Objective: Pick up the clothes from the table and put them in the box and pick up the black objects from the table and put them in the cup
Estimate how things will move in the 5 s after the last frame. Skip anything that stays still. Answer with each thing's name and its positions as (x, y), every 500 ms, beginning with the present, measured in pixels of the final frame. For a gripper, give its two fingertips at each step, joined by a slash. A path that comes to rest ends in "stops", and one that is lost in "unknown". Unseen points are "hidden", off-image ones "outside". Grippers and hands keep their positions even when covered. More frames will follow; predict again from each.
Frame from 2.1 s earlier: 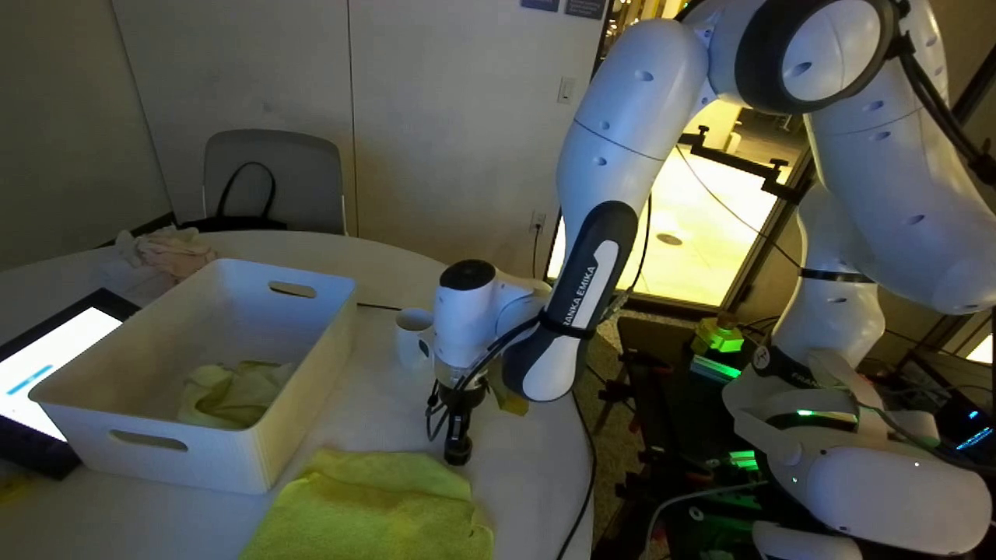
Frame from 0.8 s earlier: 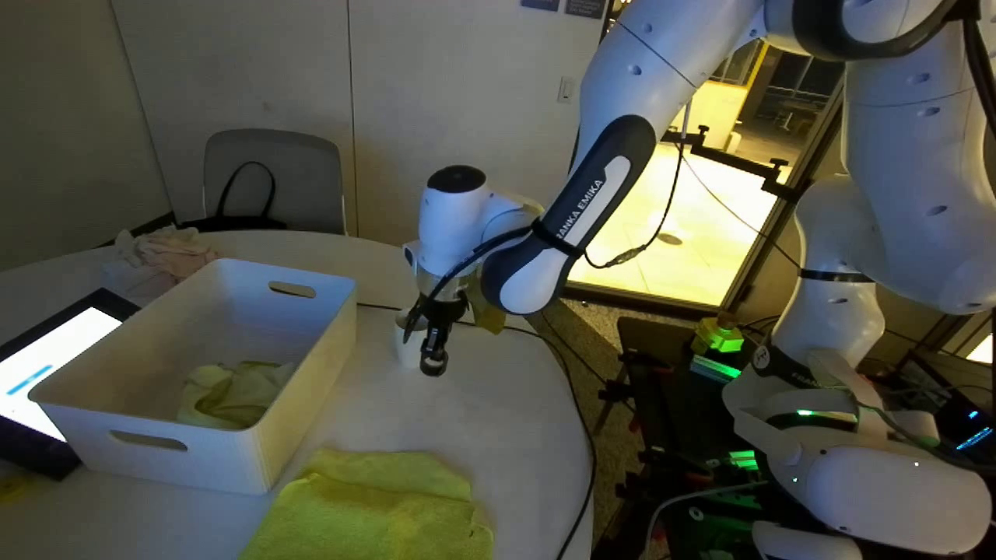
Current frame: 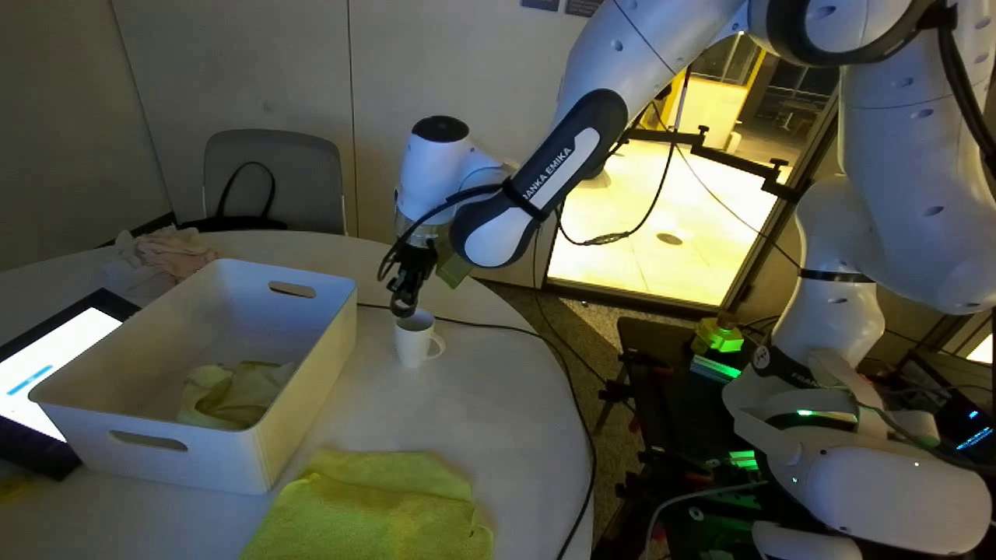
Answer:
small black round object: (403, 305) (407, 304) (409, 303) (412, 304) (413, 309) (411, 316) (413, 329) hidden hidden hidden hidden
gripper: (410, 299)/(407, 302) (415, 296)/(412, 298) (417, 297)/(413, 300) (420, 298)/(417, 301) (422, 299)/(418, 302) (426, 290)/(408, 307) (429, 275)/(399, 303) (439, 309)/(414, 344) (446, 377)/(435, 424) (443, 421)/(437, 470) (439, 433)/(433, 479)

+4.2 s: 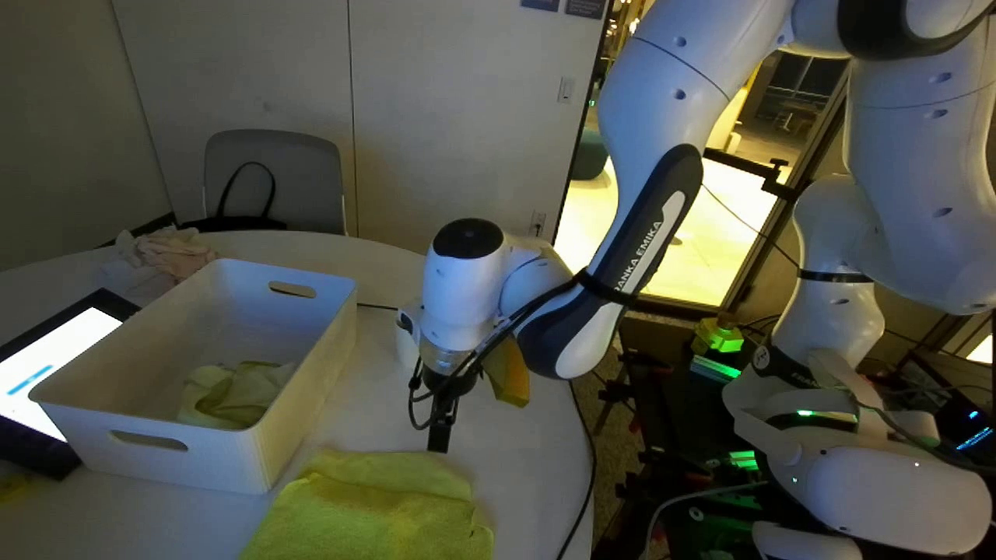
yellow-green cloth: (372, 515) (372, 515) (372, 515) (372, 515) (372, 514) (379, 508) (391, 494) (394, 488) (397, 475) (399, 463) (400, 459)
gripper: (446, 399)/(439, 448) (441, 427)/(436, 475) (438, 440)/(430, 486) (437, 449)/(427, 494) (435, 439)/(424, 483) (435, 434)/(426, 471) (433, 437)/(430, 449) (430, 432)/(429, 438) (424, 387)/(424, 392) (419, 339)/(419, 344) (442, 345)/(442, 356)

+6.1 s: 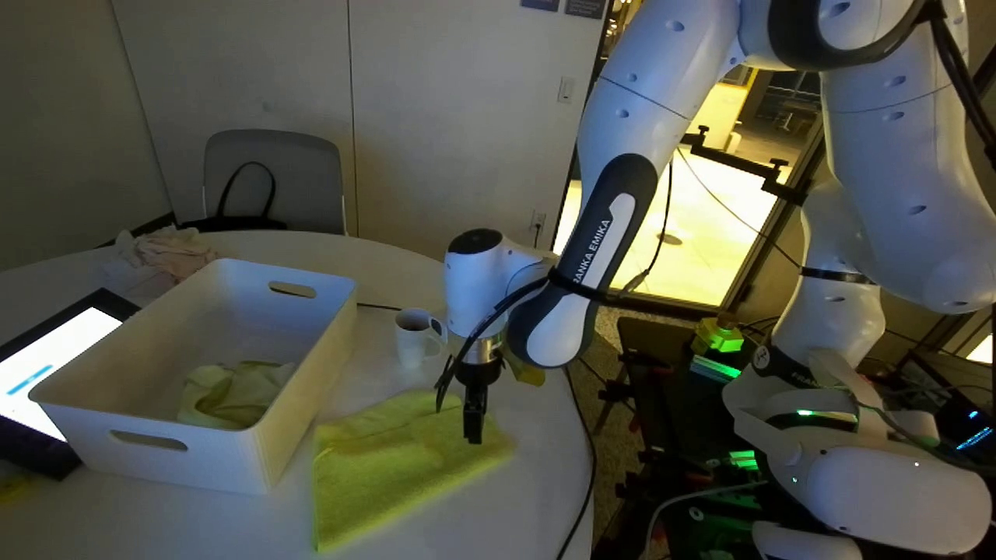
yellow-green cloth: (400, 459) (400, 459) (400, 459) (400, 458) (400, 456) (397, 453) (394, 435) (391, 417) (397, 382) (404, 347) (413, 315)
gripper: (480, 401)/(476, 441) (478, 397)/(471, 433) (474, 397)/(467, 431) (468, 406)/(464, 424) (464, 409)/(462, 418) (455, 401)/(454, 405) (437, 375)/(436, 379) (426, 342)/(424, 345) (425, 297)/(423, 301) (427, 259)/(425, 262) (419, 229)/(418, 233)

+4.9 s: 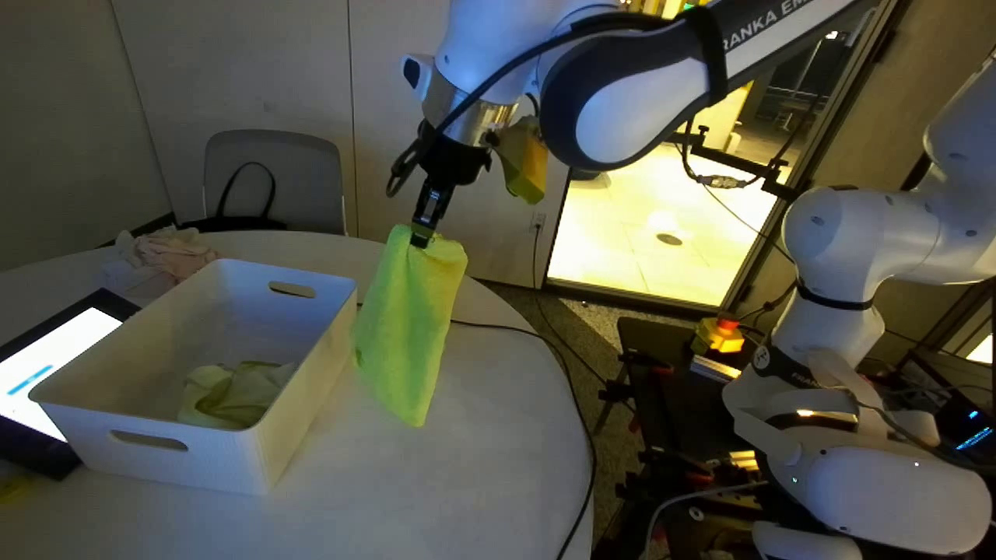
yellow-green cloth: (409, 320) (425, 301) (383, 298) (318, 286) (258, 283) (235, 317) (241, 363) (247, 389) stops
gripper: (418, 238)/(417, 241) (432, 209)/(432, 212) (408, 208)/(408, 211) (334, 199)/(332, 202) (262, 181)/(259, 183) (221, 238)/(218, 241) (250, 277)/(238, 295) (275, 233)/(257, 272) (304, 250)/(290, 287) (346, 278)/(330, 315) (396, 318)/(382, 360)

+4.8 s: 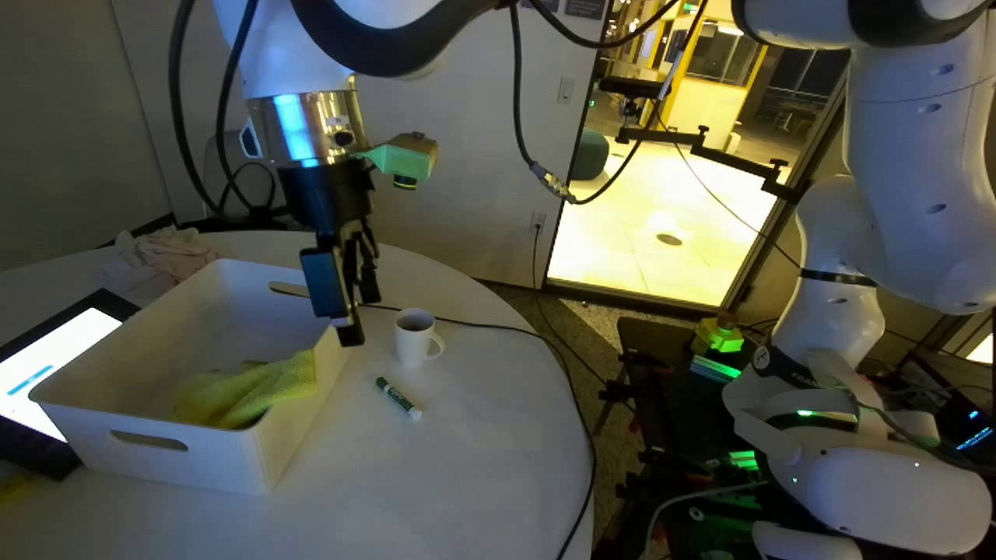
gripper: (372, 300)/(356, 340) (439, 340)/(430, 384) (506, 387)/(500, 430) (544, 405)/(534, 444) (450, 355)/(427, 383) (434, 375)/(413, 407) (430, 396)/(412, 435) (412, 404)/(393, 443) (409, 391)/(388, 427) stops

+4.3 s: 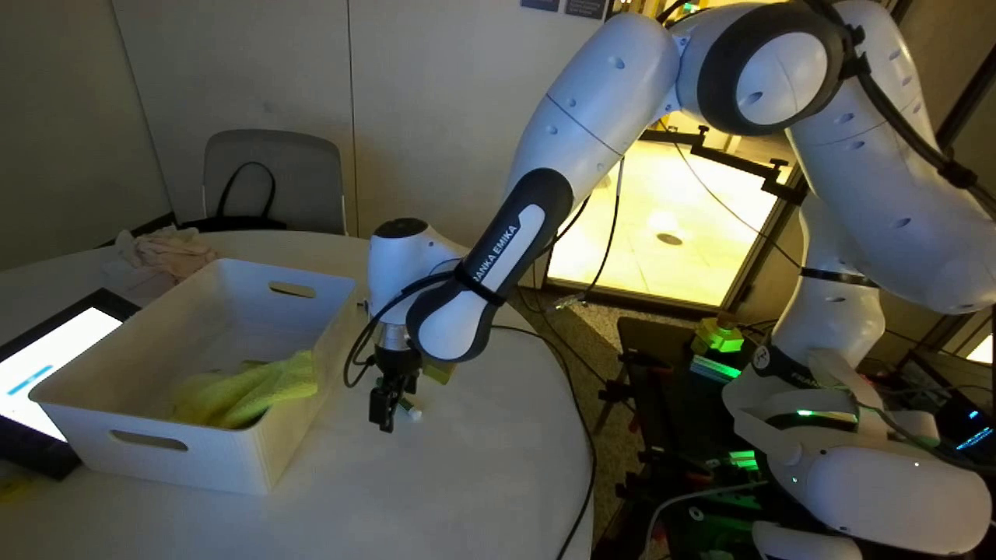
green and white marker: (398, 398) (398, 398) (398, 398) (396, 401) (391, 404) (386, 403) (397, 388) (409, 359) (416, 324) (418, 304) (415, 301)
gripper: (409, 393)/(388, 428) (410, 390)/(388, 424) (409, 390)/(388, 422) (402, 401)/(391, 417) (399, 404)/(392, 414) (395, 405)/(390, 412) (403, 390)/(400, 398) (427, 357)/(424, 365) (429, 322)/(425, 328) (421, 304)/(415, 308) (414, 308)/(407, 312)

